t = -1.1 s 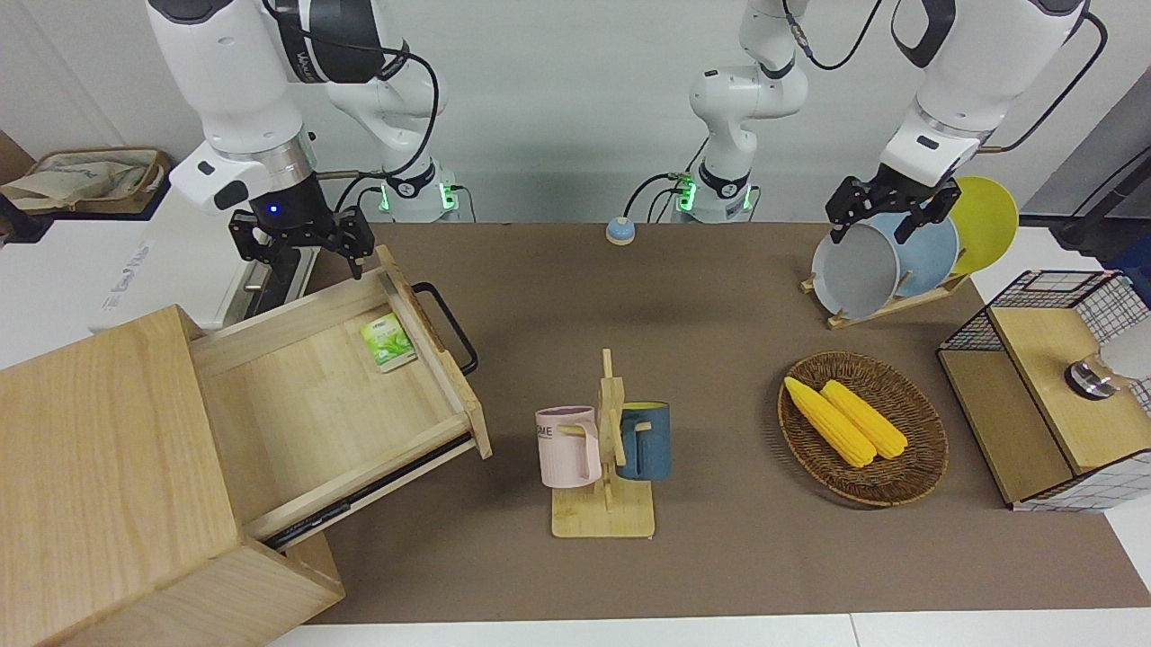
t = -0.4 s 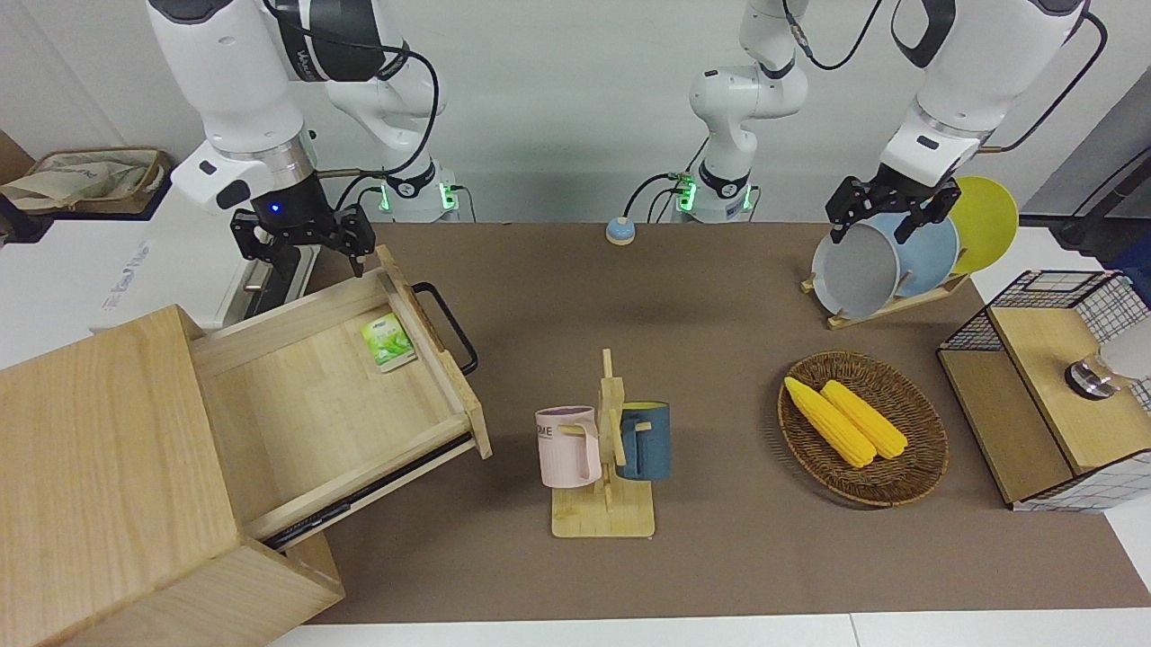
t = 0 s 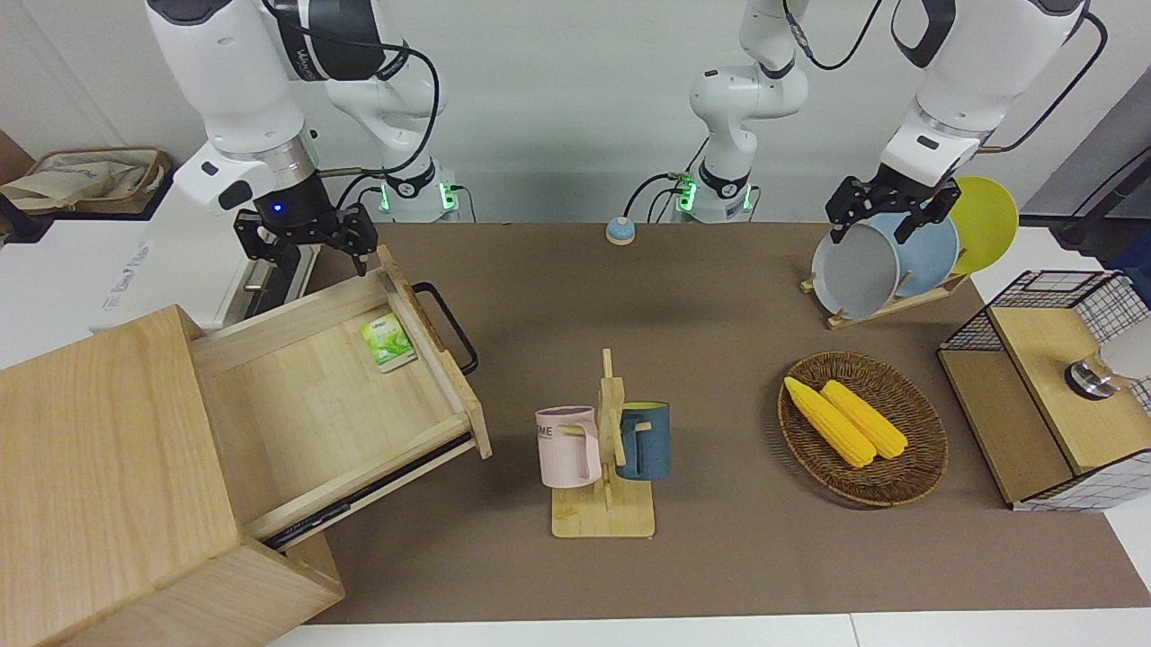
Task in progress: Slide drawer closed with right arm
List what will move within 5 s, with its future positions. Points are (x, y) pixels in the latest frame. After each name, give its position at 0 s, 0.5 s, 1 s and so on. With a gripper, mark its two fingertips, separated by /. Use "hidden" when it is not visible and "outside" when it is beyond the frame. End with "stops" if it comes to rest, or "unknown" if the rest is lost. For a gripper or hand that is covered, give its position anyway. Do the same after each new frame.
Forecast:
wooden drawer with black handle: (334, 397) (334, 397) (334, 397) (334, 397) (334, 397) (334, 397) (334, 397) (334, 397) (333, 398) (321, 404) (289, 420)
small green packet: (387, 341) (387, 341) (387, 341) (387, 341) (387, 341) (387, 341) (387, 341) (387, 341) (386, 342) (374, 348) (337, 364)
robot's right gripper: (293, 277)/(360, 273) (314, 279)/(340, 276) (320, 266)/(321, 266) (338, 244)/(339, 244) (434, 231)/(435, 231) (491, 267)/(492, 268) (521, 310)/(521, 311) (515, 330)/(515, 330) (488, 347)/(488, 348) (464, 360)/(464, 360) (433, 378)/(433, 378)

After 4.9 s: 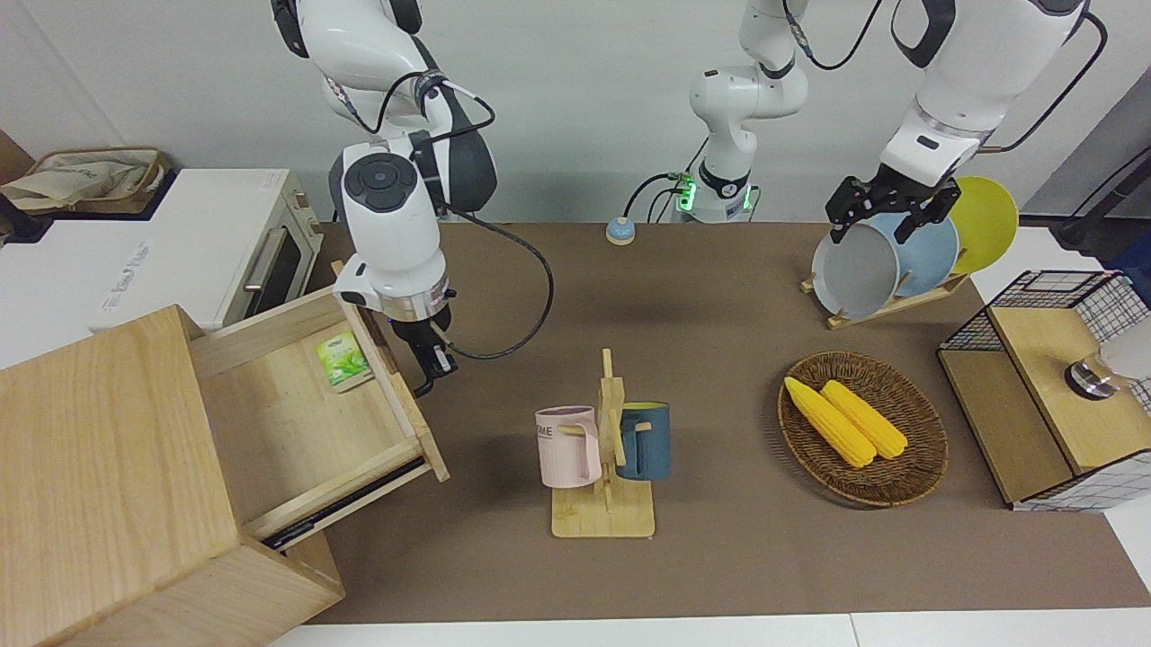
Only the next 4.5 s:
wooden drawer with black handle: (295, 417) (253, 439) (213, 459) (172, 480) (160, 487) stops
small green packet: (343, 361) (295, 381) (264, 395) hidden hidden hidden hidden hidden hidden hidden
robot's right gripper: (437, 375)/(437, 376) (398, 394)/(398, 394) (348, 401)/(348, 401) (303, 407)/(303, 407) (295, 410)/(295, 410) (296, 410)/(296, 410) (357, 383)/(357, 384) (394, 330)/(394, 330) (388, 308)/(389, 308) (373, 287)/(389, 287)

